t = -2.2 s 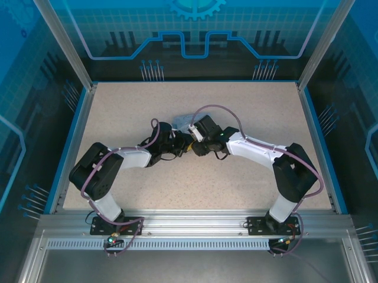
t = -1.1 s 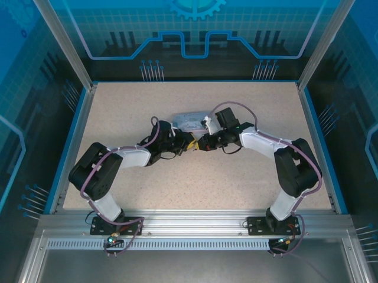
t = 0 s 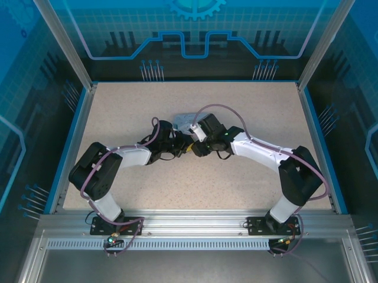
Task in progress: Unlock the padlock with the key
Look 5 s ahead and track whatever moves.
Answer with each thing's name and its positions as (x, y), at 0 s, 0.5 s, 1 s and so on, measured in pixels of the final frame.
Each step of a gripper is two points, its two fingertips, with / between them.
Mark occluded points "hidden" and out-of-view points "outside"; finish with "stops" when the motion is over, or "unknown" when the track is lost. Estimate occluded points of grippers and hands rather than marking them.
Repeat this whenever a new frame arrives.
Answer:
light blue tin box: (193, 124) (193, 124) (193, 124) (192, 125) (189, 130) (185, 130) (184, 130) (184, 124) (184, 121) stops
small blue padlock: hidden hidden hidden (194, 144) (189, 150) (185, 147) (184, 147) (185, 142) (186, 140) (185, 140) hidden
small silver keys: hidden hidden hidden (196, 149) (192, 153) (185, 153) hidden (185, 146) stops
robot's left gripper: (194, 144)/(195, 143) (194, 143)/(195, 142) (193, 143)/(194, 141) (194, 144)/(194, 142) (186, 156)/(193, 149) (173, 146)/(183, 137) (160, 128)/(173, 116) (159, 129)/(173, 118) (162, 124)/(175, 113) stops
robot's right gripper: (195, 149)/(201, 144) (195, 149)/(199, 146) (196, 147)/(196, 147) (198, 146)/(206, 144) (193, 145)/(201, 145) (189, 150)/(198, 150) (186, 154)/(195, 154) (189, 131)/(198, 133) (191, 141)/(198, 142) (186, 145)/(193, 146) (183, 142)/(189, 142)

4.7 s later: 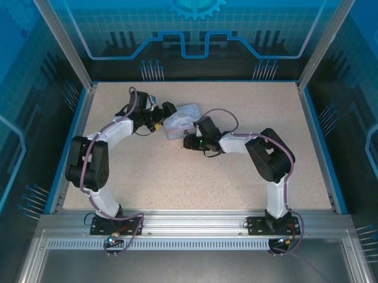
small blue padlock: (185, 140) hidden (184, 140) (185, 140) (189, 141) (191, 142) (193, 143) (193, 142) (193, 140) (194, 138) (197, 134)
small silver keys: (184, 146) (182, 146) (181, 147) (183, 147) (188, 147) (189, 148) (191, 150) (191, 149) (190, 147) (191, 144) (196, 139)
robot's left gripper: (163, 123)/(175, 112) (162, 122)/(175, 111) (162, 121)/(174, 110) (162, 121)/(174, 109) (157, 125)/(174, 117) (157, 133)/(175, 129) (157, 136)/(176, 133) (157, 136)/(176, 133) (159, 136)/(177, 133) (161, 135)/(179, 132) (162, 135)/(180, 132)
robot's right gripper: (185, 144)/(192, 145) (182, 141)/(188, 142) (183, 141)/(187, 141) (185, 141)/(186, 141) (189, 143)/(189, 143) (192, 144)/(192, 145) (194, 144)/(194, 144) (195, 143)/(195, 143) (195, 140)/(195, 141) (197, 137)/(197, 138) (200, 132)/(200, 132)

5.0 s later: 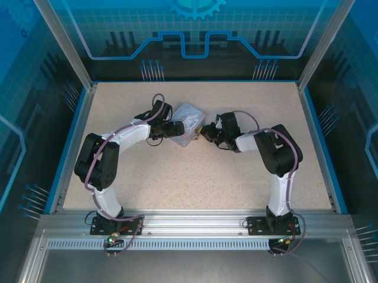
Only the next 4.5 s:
small blue padlock: (197, 134) (213, 139) (223, 143) (229, 146) (235, 149) stops
small silver keys: (196, 139) (209, 143) (218, 146) (223, 149) (228, 151) stops
robot's left gripper: (162, 135)/(180, 132) (162, 135)/(180, 132) (159, 129)/(178, 126) (146, 119)/(167, 115) (131, 128)/(152, 123) (116, 131)/(138, 128) (117, 135)/(138, 133) (118, 130)/(139, 128) (123, 131)/(142, 131) (122, 132)/(142, 131)
robot's right gripper: (200, 132)/(200, 132) (210, 138)/(210, 138) (227, 144)/(229, 147) (246, 136)/(255, 149) (255, 133)/(267, 145) (270, 129)/(286, 142) (271, 131)/(291, 140) (259, 133)/(280, 137) (251, 133)/(271, 134) (247, 132)/(267, 131)

